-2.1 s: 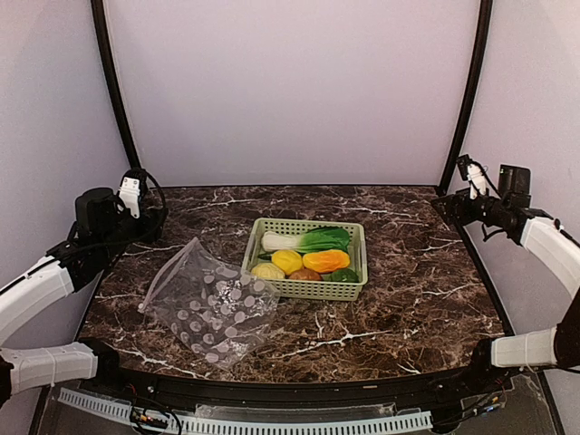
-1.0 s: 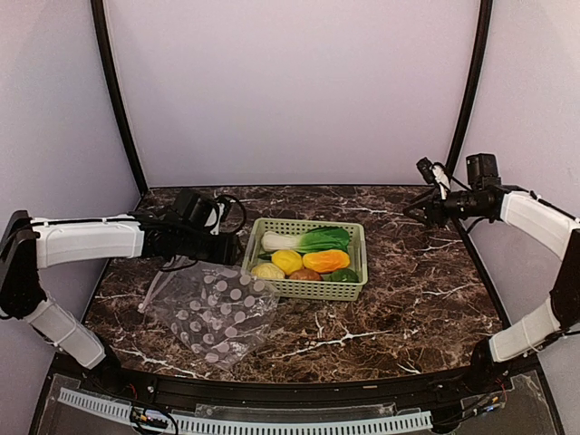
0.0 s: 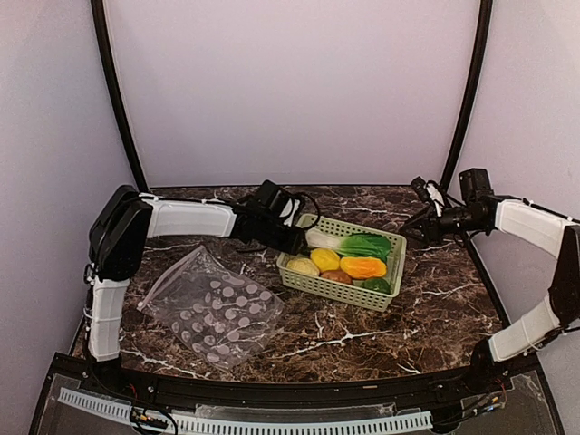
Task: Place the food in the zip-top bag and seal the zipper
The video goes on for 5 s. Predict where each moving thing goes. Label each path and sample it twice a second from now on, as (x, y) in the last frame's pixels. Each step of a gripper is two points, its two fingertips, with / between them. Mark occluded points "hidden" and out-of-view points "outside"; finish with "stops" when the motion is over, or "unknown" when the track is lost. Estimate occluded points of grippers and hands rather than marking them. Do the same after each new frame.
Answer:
clear polka-dot zip-top bag: (213, 308) (213, 308) (213, 308) (213, 308) (213, 308) (213, 308) (213, 308) (213, 308) (214, 308) (229, 317) (229, 317)
light green plastic basket: (342, 262) (349, 263) (349, 263) (349, 263) (357, 262) (386, 259) stops
orange mango: (362, 267) (369, 270) (369, 270) (369, 270) (374, 270) (390, 271) (387, 275) stops
bok choy: (350, 244) (358, 246) (358, 246) (358, 246) (369, 247) (403, 253) (405, 258) stops
yellow lemon: (325, 259) (332, 258) (332, 258) (332, 258) (341, 256) (372, 246) stops
pale yellow cabbage: (303, 268) (307, 265) (307, 265) (307, 265) (317, 259) (349, 241) stops
brown potato: (336, 279) (340, 278) (340, 278) (340, 278) (345, 275) (361, 265) stops
robot's left gripper: (292, 242)/(306, 247) (278, 212)/(300, 222) (218, 229)/(241, 236) (208, 229)/(232, 236) (209, 231)/(233, 237) (208, 235)/(233, 241) (203, 237)/(234, 246) (164, 244)/(196, 242) (167, 273)/(189, 270) (183, 279)/(192, 276) (174, 278)/(191, 277)
robot's right gripper: (401, 231)/(406, 224) (391, 216)/(397, 210) (360, 219)/(364, 215) (361, 227)/(364, 224) (375, 233)/(376, 232) (421, 239)/(422, 239) (413, 242)/(422, 244) (415, 218)/(424, 215) (383, 261)/(383, 246) (381, 275)/(380, 260) (374, 287)/(370, 270)

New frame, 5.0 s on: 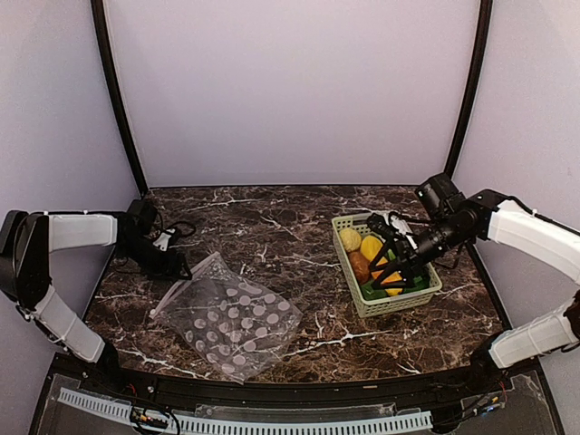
clear polka-dot zip-top bag: (229, 317) (239, 323) (260, 336) (279, 346) (282, 341) (240, 226) (268, 263) (300, 227) (313, 229) (316, 226) (316, 222)
robot's left gripper: (174, 278)/(191, 277) (188, 284)/(197, 283) (210, 291)/(216, 289) (224, 312)/(228, 311) (233, 307)/(233, 307) (207, 200)/(207, 200) (271, 272)/(271, 272) (298, 225)/(299, 226) (324, 231)/(325, 231) (335, 230)/(335, 230) (333, 225)/(348, 231)
robot's right gripper: (374, 287)/(370, 270) (357, 313)/(352, 295) (354, 314)/(350, 298) (351, 321)/(346, 304) (351, 324)/(345, 308) (354, 284)/(352, 267) (355, 280)/(354, 263) (333, 224)/(335, 210) (321, 208)/(330, 202) (326, 201)/(336, 197) (331, 197)/(331, 196)

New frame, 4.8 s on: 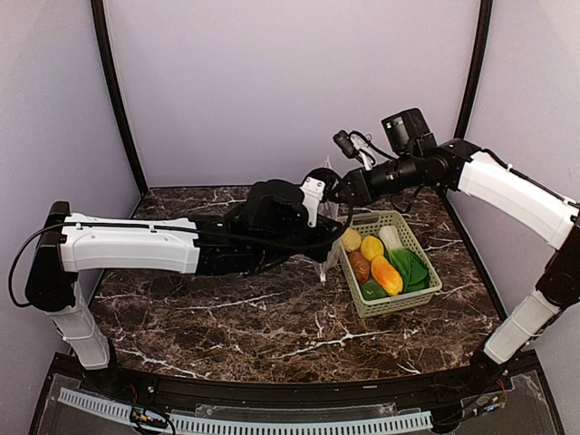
clear polka-dot zip-top bag: (316, 224) (316, 219) (317, 218) (317, 217) (313, 214) (254, 204) (253, 228) (255, 227) (260, 231) (264, 235) (265, 234)
orange mango: (386, 275) (386, 275) (386, 275) (386, 275) (386, 275) (386, 275) (386, 275) (386, 275) (387, 275) (388, 272) (378, 239)
robot's left gripper: (334, 224)/(341, 227) (317, 218)/(331, 221) (309, 224)/(329, 226) (303, 214)/(304, 214) (280, 208)/(281, 208) (231, 193)/(232, 193) (235, 221)/(236, 221) (260, 223)/(261, 224) (264, 232)/(265, 232) (269, 233)/(269, 234) (269, 231)/(270, 231)
robot's right gripper: (330, 197)/(332, 197) (330, 195)/(331, 195) (331, 195)/(332, 195) (333, 198)/(333, 198) (349, 195)/(349, 195) (329, 198)/(333, 188) (366, 211)/(377, 201) (376, 253)/(386, 241) (379, 276)/(391, 263) (381, 278)/(392, 269) (377, 241)/(387, 232)

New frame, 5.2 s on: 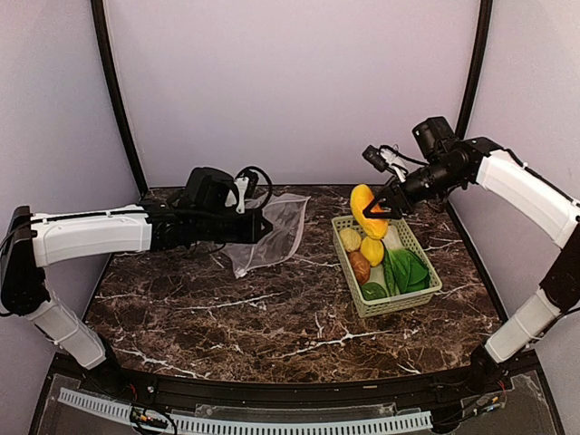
clear polka-dot zip-top bag: (263, 232) (289, 211) (291, 215) (272, 220) (260, 224) (266, 238) (264, 239) (259, 236) (260, 241) (257, 243) (253, 241)
orange mango: (368, 211) (323, 210) (317, 205) (316, 214) (297, 225) (259, 258) (239, 275) (236, 274) (234, 275) (231, 275) (228, 275)
robot's left gripper: (271, 228)/(272, 228) (295, 198)/(296, 198) (304, 208)/(305, 208) (302, 204)/(302, 204) (309, 204)/(309, 204) (307, 204)/(308, 204) (282, 215)/(282, 215) (277, 212)/(277, 212) (278, 217)/(278, 217) (274, 221)/(275, 221) (273, 222)/(274, 222)
robot's right gripper: (365, 214)/(371, 206) (320, 211)/(322, 205) (314, 202)/(320, 200) (312, 213)/(322, 212) (298, 211)/(306, 213) (301, 212)/(313, 215) (340, 203)/(344, 195) (384, 244)/(396, 233) (401, 260)/(416, 249) (400, 274)/(416, 262) (409, 268)/(414, 265)

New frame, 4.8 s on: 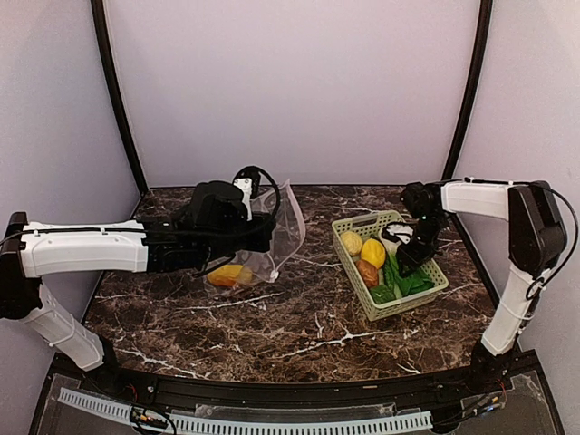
clear polka-dot zip-top bag: (256, 243) (248, 238) (249, 232) (254, 227) (266, 220) (275, 217) (280, 218) (290, 218) (297, 222) (301, 228) (270, 208)
orange mango: (229, 275) (224, 273) (225, 268) (232, 253) (244, 231) (255, 218) (259, 222) (265, 227) (272, 235) (276, 240) (265, 216)
bok choy: (405, 264) (408, 231) (391, 195) (375, 195) (366, 201) (358, 215) (346, 232) (338, 238) (333, 236) (331, 236) (275, 224)
robot's left gripper: (273, 222)/(274, 222) (266, 217)/(267, 217) (267, 210)/(268, 210) (254, 185)/(255, 185) (267, 188)/(268, 189) (287, 210)/(288, 211) (297, 213)/(298, 213) (299, 206)/(299, 207) (322, 213)/(323, 214) (321, 216)/(322, 217) (278, 195)/(279, 196)
robot's right gripper: (403, 275)/(413, 268) (415, 244)/(417, 242) (404, 209)/(406, 208) (385, 196)/(386, 195) (376, 187)/(376, 187) (371, 215)/(371, 216) (357, 240)/(357, 241) (352, 237)/(352, 239) (347, 233)/(347, 235) (350, 220)/(350, 234) (380, 191)/(380, 201)

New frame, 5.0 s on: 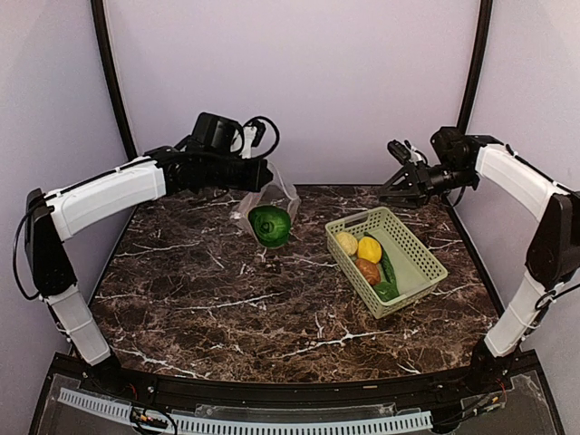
clear polka-dot zip-top bag: (267, 206) (281, 221) (262, 170) (211, 225) (224, 241) (232, 245) (234, 246) (235, 249) (236, 249) (246, 245) (260, 240)
orange mango: (264, 214) (276, 235) (253, 213) (183, 243) (188, 252) (196, 252) (198, 253) (198, 254) (198, 254) (209, 254) (224, 254)
bok choy: (270, 223) (276, 235) (264, 187) (203, 239) (229, 252) (236, 255) (238, 257) (238, 260) (238, 260) (250, 258) (266, 254)
long green cucumber: (384, 261) (384, 261) (384, 261) (384, 261) (384, 261) (384, 261) (384, 261) (383, 262) (388, 260) (381, 231) (371, 192)
robot's left gripper: (272, 177)/(273, 177) (277, 191)/(277, 190) (245, 125)/(246, 125) (227, 188)/(228, 188) (245, 213)/(246, 213) (252, 218)/(252, 218) (254, 221)/(254, 221) (254, 224)/(255, 224) (255, 225)/(256, 225) (256, 225)/(257, 225) (270, 218)/(270, 218)
robot's right gripper: (380, 193)/(381, 202) (371, 201)/(373, 206) (367, 205)/(370, 208) (370, 205)/(378, 203) (376, 213)/(388, 207) (385, 229)/(396, 223) (384, 238)/(394, 234) (381, 249)/(391, 245) (372, 248)/(381, 244) (380, 234)/(386, 231) (377, 162)/(381, 160)

